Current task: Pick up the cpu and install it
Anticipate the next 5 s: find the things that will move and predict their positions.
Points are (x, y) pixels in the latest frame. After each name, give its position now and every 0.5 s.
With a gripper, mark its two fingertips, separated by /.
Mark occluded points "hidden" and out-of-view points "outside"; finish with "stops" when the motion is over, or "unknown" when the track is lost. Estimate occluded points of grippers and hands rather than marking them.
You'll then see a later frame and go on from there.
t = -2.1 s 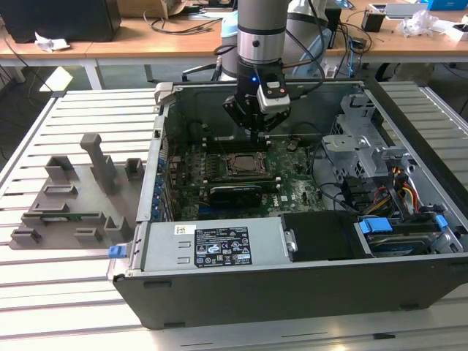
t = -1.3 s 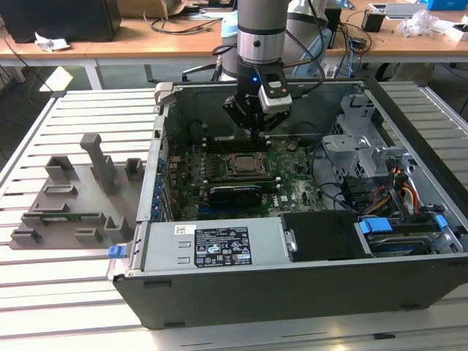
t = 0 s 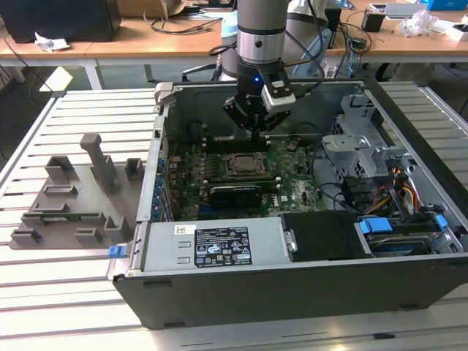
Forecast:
black robot gripper: (252, 142)/(257, 141) (253, 142)/(257, 141) (253, 142)/(257, 141) (253, 142)/(257, 141) (253, 142)/(257, 141) (254, 142)/(257, 140) (252, 142)/(256, 140) (249, 142)/(253, 140) (246, 142)/(251, 140) (243, 142)/(248, 141) (240, 142)/(244, 141)

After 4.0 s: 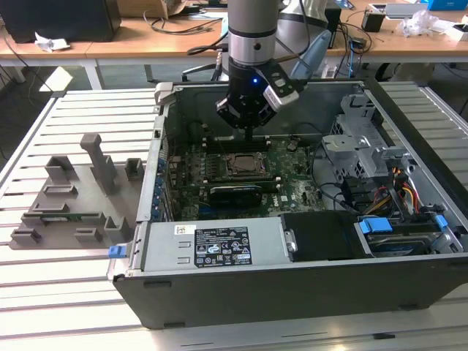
black robot gripper: (246, 142)/(251, 140) (243, 142)/(248, 141) (240, 142)/(244, 141) (237, 142)/(241, 141) (234, 143)/(238, 141) (231, 143)/(236, 141) (229, 143)/(233, 141) (227, 143)/(231, 141) (222, 143)/(226, 141) (217, 143)/(221, 142) (210, 144)/(214, 143)

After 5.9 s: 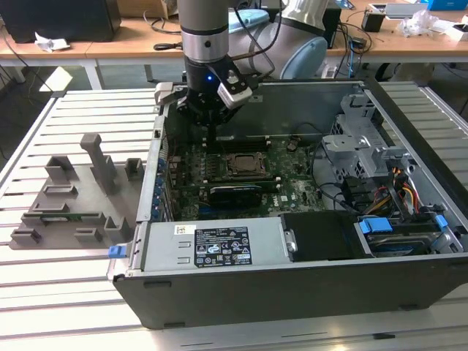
metal CPU socket lever: (221, 143) (229, 143) (239, 146) (241, 147) (241, 147) (241, 147) (241, 148) (241, 149) stops
black robot gripper: (210, 141)/(214, 140) (220, 140)/(224, 139) (223, 140)/(227, 138) (225, 140)/(230, 139) (228, 141)/(233, 140) (231, 142)/(236, 141) (237, 145)/(241, 143) (242, 147)/(246, 146) (244, 149)/(248, 148) (246, 151)/(250, 150) (247, 152)/(252, 151)

